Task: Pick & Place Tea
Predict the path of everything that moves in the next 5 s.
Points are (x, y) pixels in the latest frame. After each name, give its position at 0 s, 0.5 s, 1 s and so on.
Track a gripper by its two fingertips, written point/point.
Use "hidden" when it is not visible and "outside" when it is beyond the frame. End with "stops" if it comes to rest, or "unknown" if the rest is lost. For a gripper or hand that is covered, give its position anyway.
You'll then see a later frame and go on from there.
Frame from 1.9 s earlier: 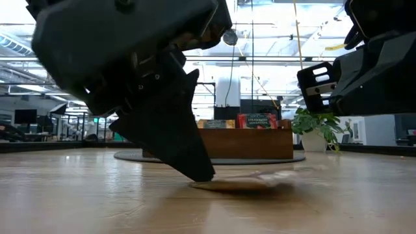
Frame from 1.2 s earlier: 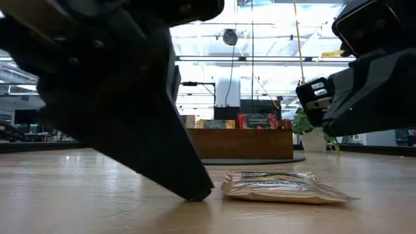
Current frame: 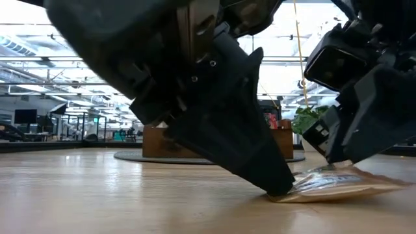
tan tea packet: (338, 185) (342, 183) (358, 183) (365, 180) (368, 177) (359, 166) (347, 152) (266, 97) (190, 73) (172, 105) (177, 118)
left gripper: (280, 192)/(289, 185) (283, 192)/(292, 185) (303, 192)/(312, 184) (311, 189)/(320, 182) (316, 186)/(324, 179) (286, 179)/(295, 173) (247, 170)/(258, 165) (29, 17)/(40, 10) outside outside outside
right gripper: (313, 139)/(339, 161) (323, 148)/(355, 159) (328, 144)/(347, 164) (337, 146)/(360, 163) (346, 150)/(379, 161) (344, 135)/(373, 149) (339, 116)/(361, 134) (281, 75)/(287, 84) (202, 63)/(206, 68) (183, 95)/(187, 99) (190, 109)/(193, 113)

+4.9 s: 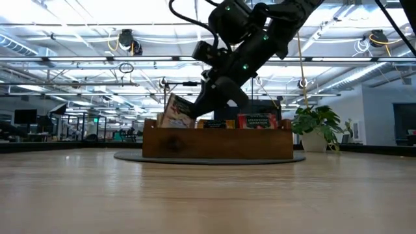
tan tea packet: (177, 118) (174, 116) (173, 127) (173, 129) stops
left gripper: outside outside outside (98, 31)/(103, 25) (161, 95)/(166, 91) (173, 118)/(177, 116) (170, 124)/(175, 123) (178, 120)/(182, 119) (192, 102)/(196, 100) (186, 105)/(190, 104) (187, 110)/(190, 109)
right gripper: (191, 109)/(194, 114) (185, 107)/(188, 112) (185, 110)/(188, 113) (229, 61)/(233, 64) (312, 68)/(321, 69) (337, 76)/(347, 74) (341, 78)/(350, 74) (341, 78)/(351, 74) (342, 77)/(358, 73) (346, 74)/(379, 72) (348, 66)/(393, 64)

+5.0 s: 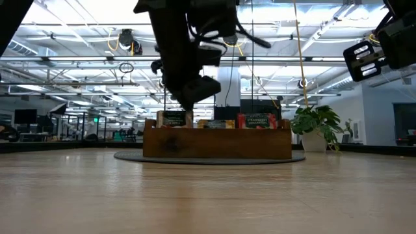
red tea packet: hidden hidden hidden hidden hidden hidden (391, 179) (387, 179) (387, 179) (403, 177) (404, 175)
left gripper: (187, 110)/(190, 109) (220, 82)/(225, 80) (271, 52)/(278, 45) (277, 69)/(284, 61) (281, 75)/(289, 66) (286, 73)/(294, 64) (298, 79)/(305, 70) (358, 139)/(368, 130) (379, 144)/(389, 135) (381, 177)/(391, 169) (371, 185)/(381, 177)
right gripper: (348, 66)/(393, 64) (348, 72)/(394, 72) (388, 84)/(415, 84) outside outside outside (341, 107)/(387, 130) (359, 116)/(395, 147) (372, 120)/(398, 154) (368, 126)/(395, 157) (369, 135)/(398, 156)

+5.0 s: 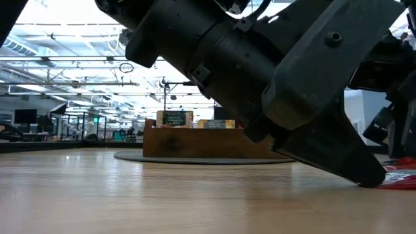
red tea packet: (404, 175) (407, 171) (407, 168) (390, 134) (301, 85) (263, 104) (260, 123) (261, 127) stops
left gripper: (371, 185)/(381, 177) (377, 182)/(386, 174) (381, 181)/(391, 174) (314, 154)/(324, 149) (239, 139)/(251, 132) (214, 150)/(227, 141) (210, 154)/(222, 144) (208, 154)/(221, 145) (194, 151)/(207, 140) (173, 113)/(184, 101) (129, 31)/(134, 27)
right gripper: (369, 135)/(398, 156) (373, 139)/(405, 154) (376, 141)/(405, 157) (372, 102)/(393, 118) (307, 62)/(315, 69) (269, 85)/(274, 89) (266, 106)/(271, 110) (267, 103)/(272, 107) (289, 65)/(289, 75) (321, 14)/(314, 32) (340, 41)/(331, 29)

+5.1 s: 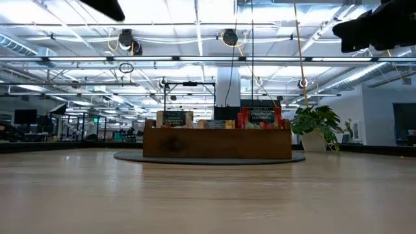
left gripper: (119, 19)/(123, 16) (93, 33)/(97, 29) (96, 56)/(99, 52) (93, 64)/(97, 60) (89, 65)/(93, 61) (88, 69)/(92, 65) (89, 77)/(93, 73) (90, 84)/(94, 81) (91, 86)/(95, 82) (92, 84)/(96, 80) (92, 83)/(96, 79)
right gripper: (344, 48)/(334, 30) (352, 50)/(354, 17) (348, 65)/(345, 38) (344, 73)/(338, 45) (343, 73)/(337, 43) (343, 72)/(337, 43) (343, 74)/(337, 46) stops

